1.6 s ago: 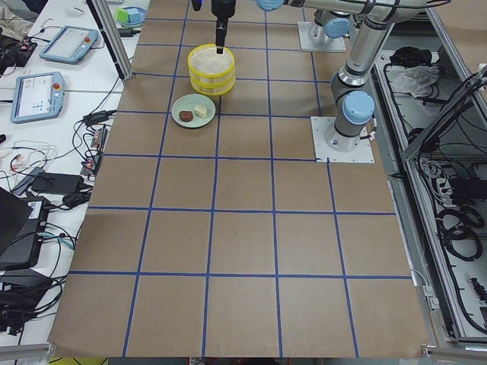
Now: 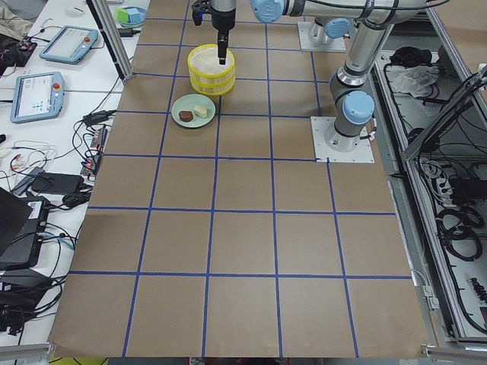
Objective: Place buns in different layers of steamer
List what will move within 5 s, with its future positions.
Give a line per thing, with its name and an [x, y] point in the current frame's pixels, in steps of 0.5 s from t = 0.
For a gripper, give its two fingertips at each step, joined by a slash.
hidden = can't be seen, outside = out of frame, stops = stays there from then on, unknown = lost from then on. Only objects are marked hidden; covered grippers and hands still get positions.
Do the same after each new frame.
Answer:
white bun: [201, 111] [201, 111] [201, 111] [201, 111] [201, 111] [201, 111] [202, 112] [201, 102] [201, 90] [200, 77] [204, 68]
yellow steamer layer: [212, 65] [212, 65] [212, 65] [212, 65] [212, 65] [212, 64] [215, 61] [222, 46] [231, 27] [240, 8] [244, 1]
left gripper: [222, 65]/[223, 57] [218, 78]/[219, 69] [214, 91]/[214, 81] [206, 98]/[208, 90] [199, 105]/[201, 98] [193, 112]/[196, 105] [194, 116]/[197, 111] [195, 107]/[199, 102] [196, 94]/[200, 89] [197, 81]/[201, 76] [202, 70]/[206, 66]

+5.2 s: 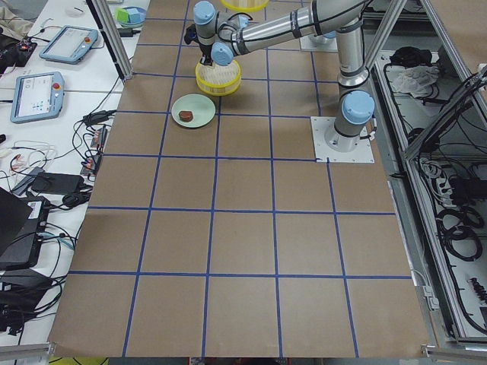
brown bun: [186, 116] [186, 116] [186, 116] [186, 116] [186, 116] [186, 116] [186, 116] [186, 116] [186, 116] [185, 114] [184, 104]
yellow steamer layer: [244, 1] [244, 1] [244, 1] [242, 2] [239, 3] [228, 24] [215, 49] [216, 54] [218, 59] [218, 63] [218, 65]
left gripper: [205, 65]/[208, 62] [204, 69]/[208, 65] [204, 73]/[208, 68] [199, 82]/[202, 76] [191, 93]/[193, 86] [188, 105]/[189, 97] [186, 116]/[187, 108] [186, 117]/[187, 110] [186, 118]/[187, 111] [185, 117]/[187, 111] [183, 108]/[185, 102]
right gripper: outside outside outside outside outside outside [218, 33]/[218, 30] [218, 37]/[218, 34] [219, 41]/[219, 38] [220, 45]/[220, 42] [219, 46]/[219, 41]

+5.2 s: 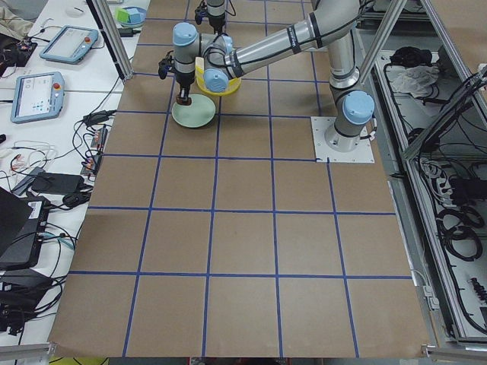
brown bun: [183, 100] [189, 90] [193, 83] [197, 76] [201, 68] [208, 59] [214, 49] [219, 52] [224, 58] stops
left gripper: [183, 103]/[184, 97] [188, 94]/[189, 88] [192, 87]/[194, 81] [196, 80]/[198, 74] [201, 72]/[202, 66] [207, 63]/[208, 57] [213, 53]/[215, 47] [215, 52]/[216, 46] [216, 54]/[217, 47] [217, 59]/[218, 51] [227, 57]/[227, 50]

